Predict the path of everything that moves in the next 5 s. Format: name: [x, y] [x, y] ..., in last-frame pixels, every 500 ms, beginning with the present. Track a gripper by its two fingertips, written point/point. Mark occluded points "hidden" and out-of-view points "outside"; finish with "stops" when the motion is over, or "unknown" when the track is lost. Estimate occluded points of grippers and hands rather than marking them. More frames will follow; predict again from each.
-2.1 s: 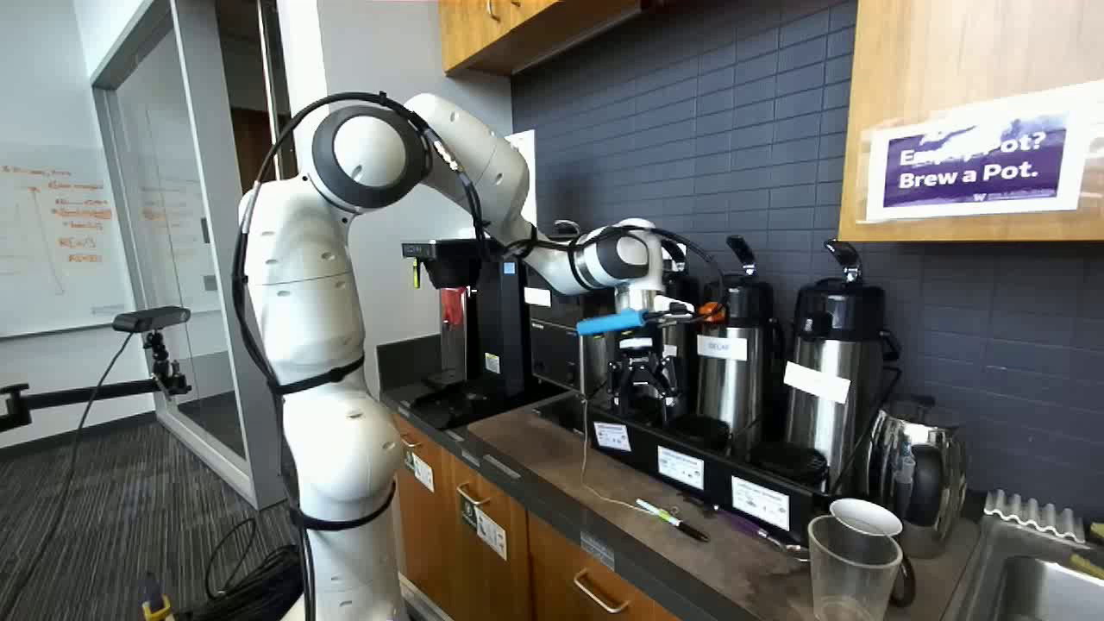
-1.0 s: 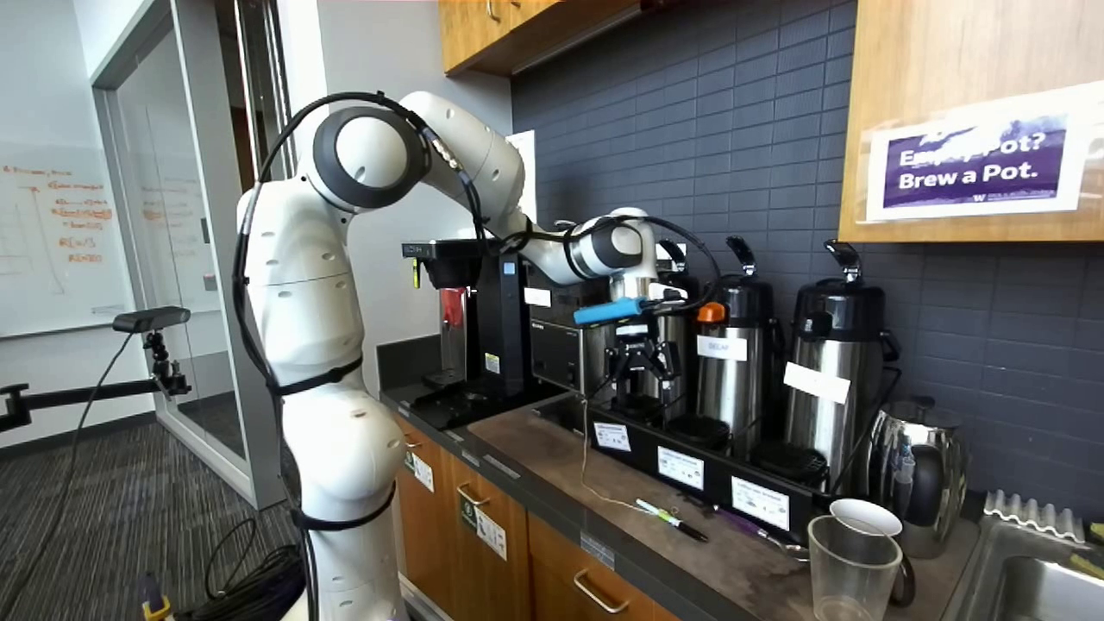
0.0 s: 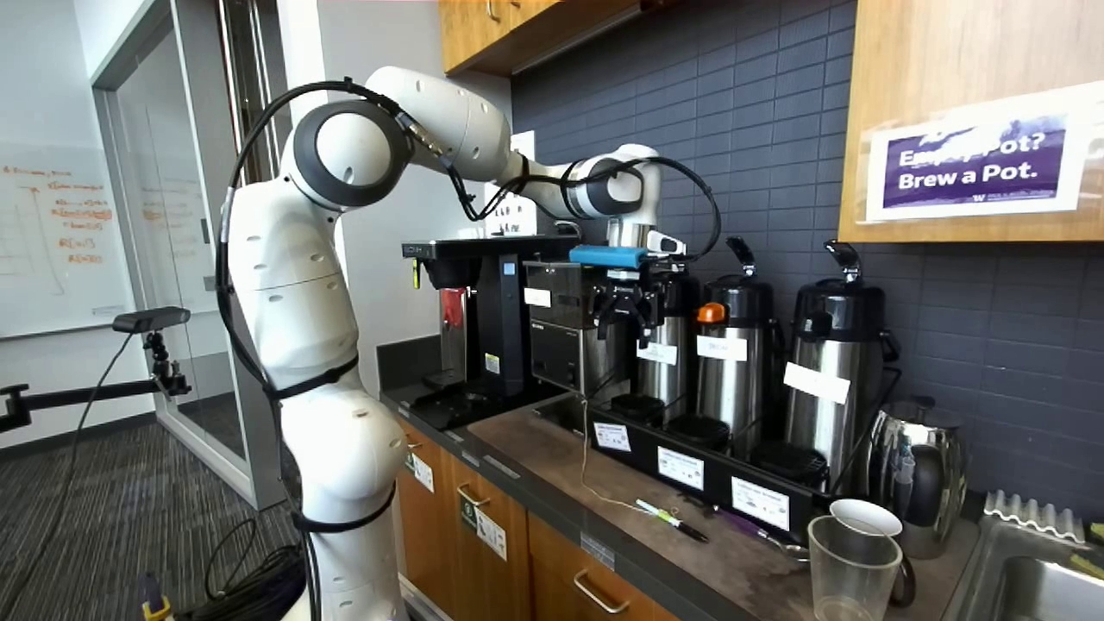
gripper: [643, 348]/[604, 341] [643, 335]/[603, 325] [639, 320]/[600, 311] [637, 294]/[600, 282] [627, 282]/[592, 268] [619, 277]/[585, 259] [618, 276]/[586, 254] [610, 278]/[580, 254] [604, 282]/[574, 258] [597, 280]/[567, 257] [595, 277]/[565, 254]

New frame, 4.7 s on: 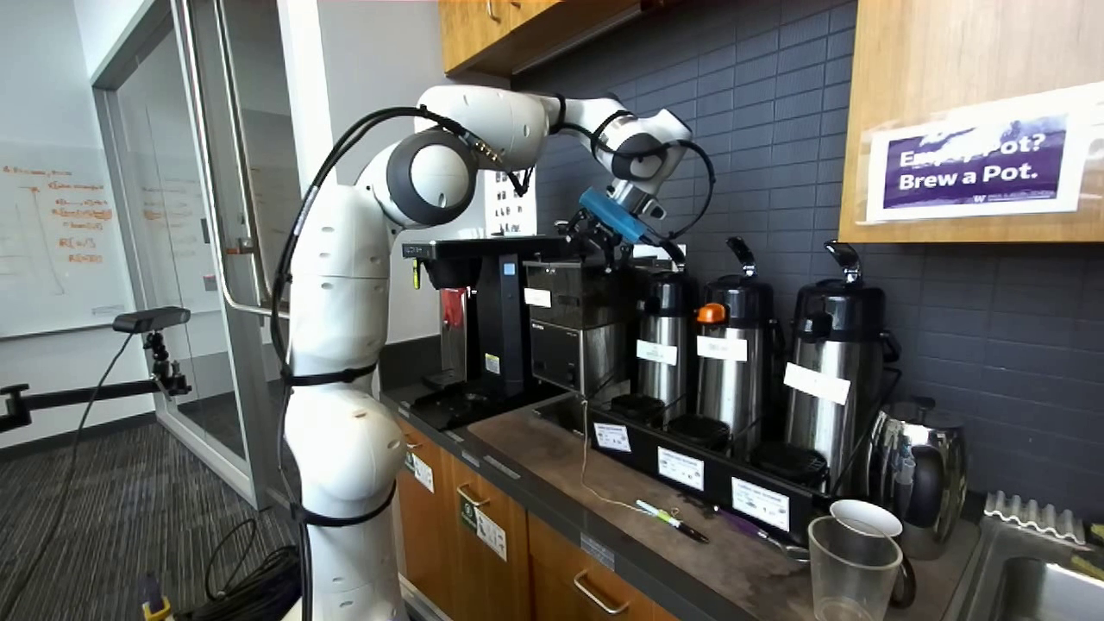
gripper: [596, 278]/[566, 255] [590, 276]/[566, 258] [585, 273]/[576, 267] [585, 271]/[577, 265] [584, 266]/[576, 261] [583, 259]/[574, 254] [580, 253]/[571, 249] [575, 250]/[565, 245] [572, 250]/[562, 246] [548, 254]/[539, 250] [549, 251]/[537, 246]

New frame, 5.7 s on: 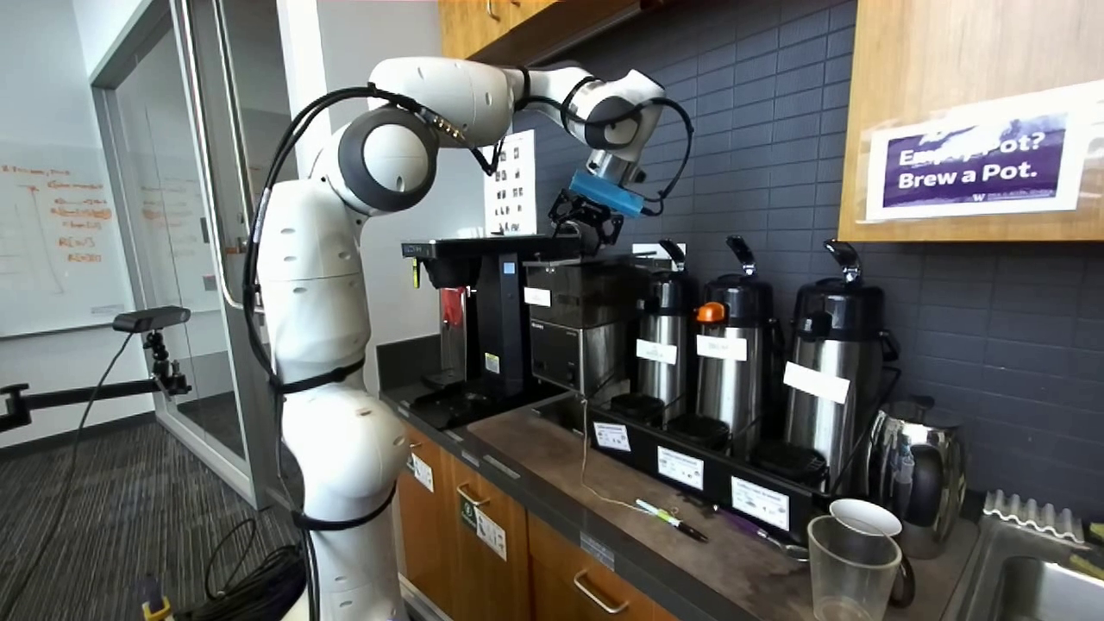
gripper: [590, 257]/[553, 242] [601, 265]/[572, 252] [597, 268]/[589, 265] [598, 272]/[597, 272] [597, 275]/[596, 274] [593, 271]/[593, 271] [590, 270]/[590, 269] [589, 268]/[588, 268] [584, 257]/[584, 257] [573, 248]/[572, 248] [557, 256]/[556, 256]

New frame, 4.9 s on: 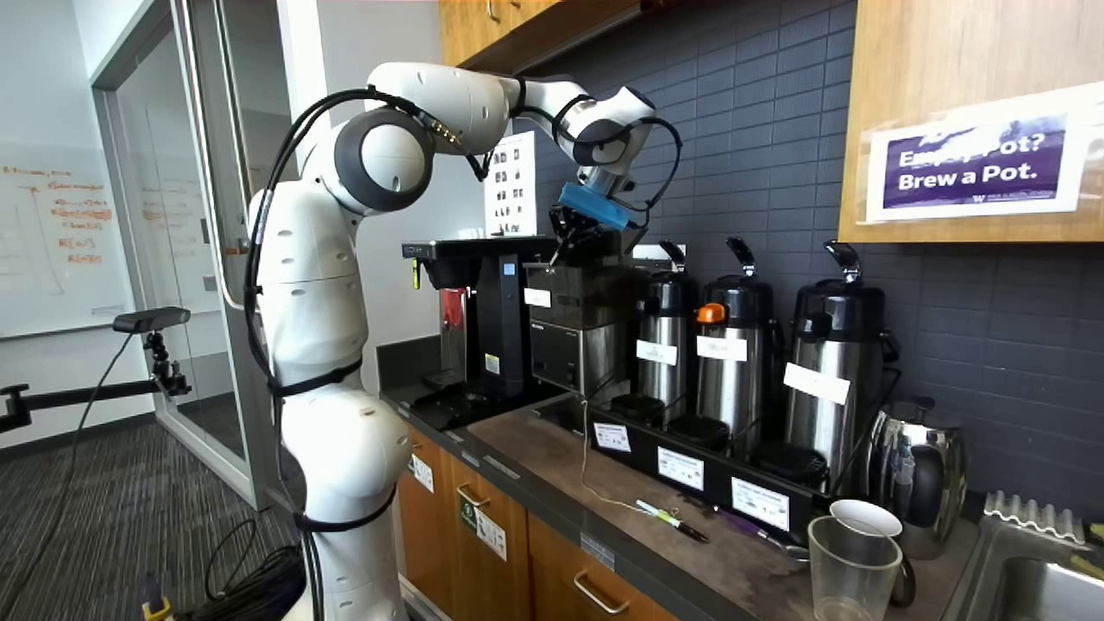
gripper: [559, 254]/[559, 254] [555, 257]/[554, 256] [548, 254]/[548, 254] [537, 253]/[537, 253] [524, 252]/[523, 252] [512, 254]/[512, 254] [519, 249]/[518, 249] [551, 254]/[551, 254] [578, 261]/[578, 261] [592, 268]/[592, 268] [600, 273]/[599, 273]

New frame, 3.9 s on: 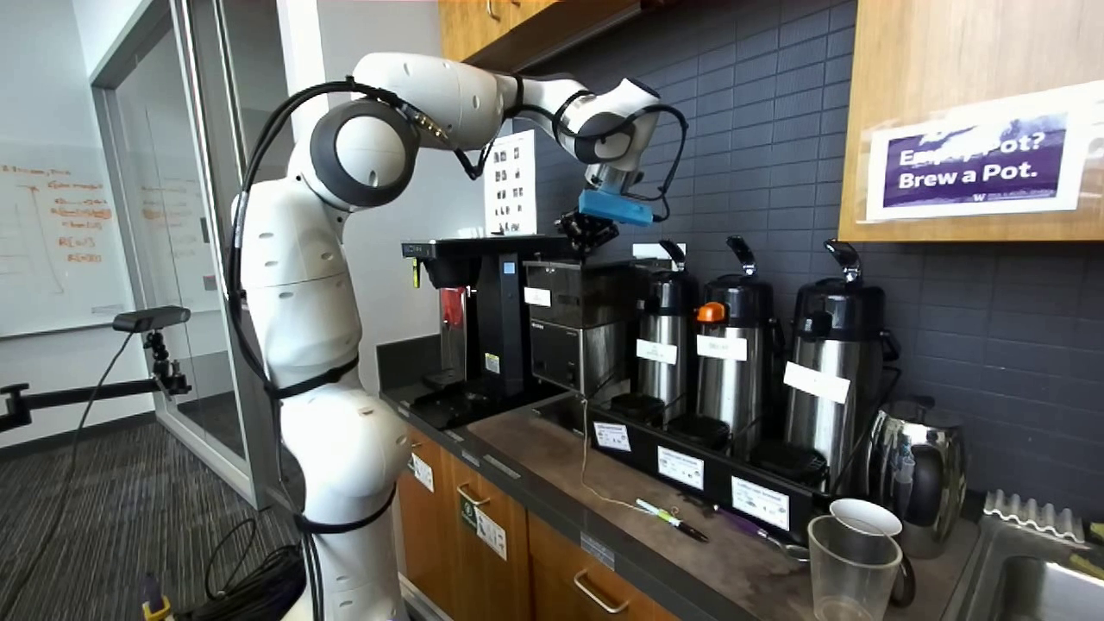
gripper: [576, 260]/[575, 260] [591, 268]/[591, 268] [599, 273]/[599, 272] [598, 275]/[598, 274] [592, 276]/[591, 276] stops

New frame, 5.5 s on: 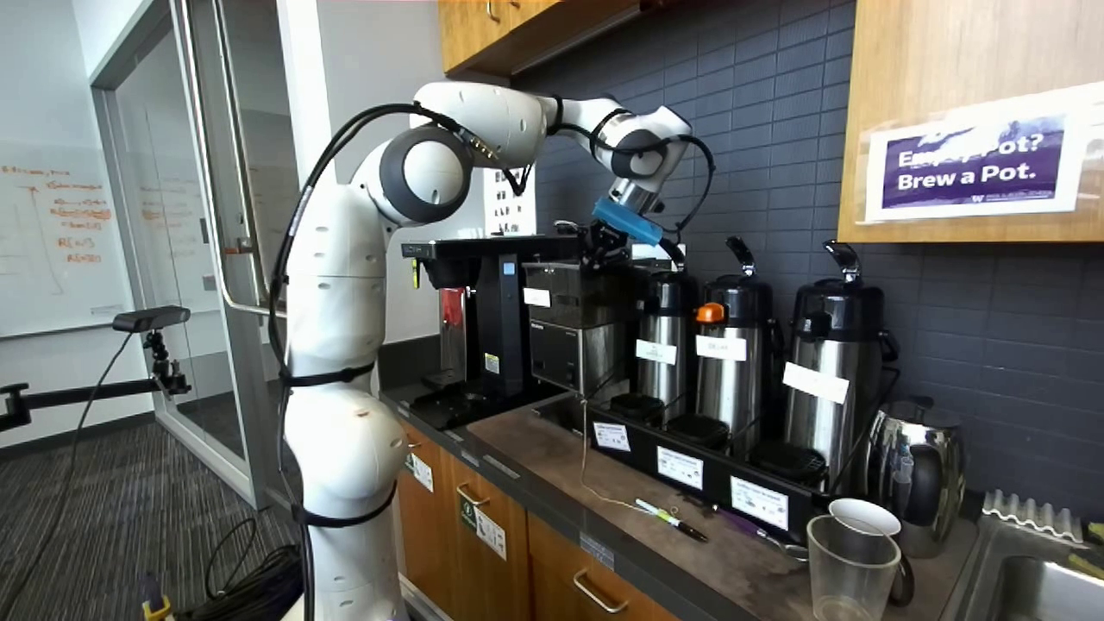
gripper: [583, 275]/[583, 275] [577, 261]/[577, 261] [563, 257]/[563, 256] [562, 258]/[561, 258] [565, 253]/[564, 253] [581, 260]/[580, 260] [593, 270]/[593, 269] [596, 271]/[596, 270] [592, 269]/[592, 269] [588, 267]/[587, 267] [585, 263]/[585, 263]

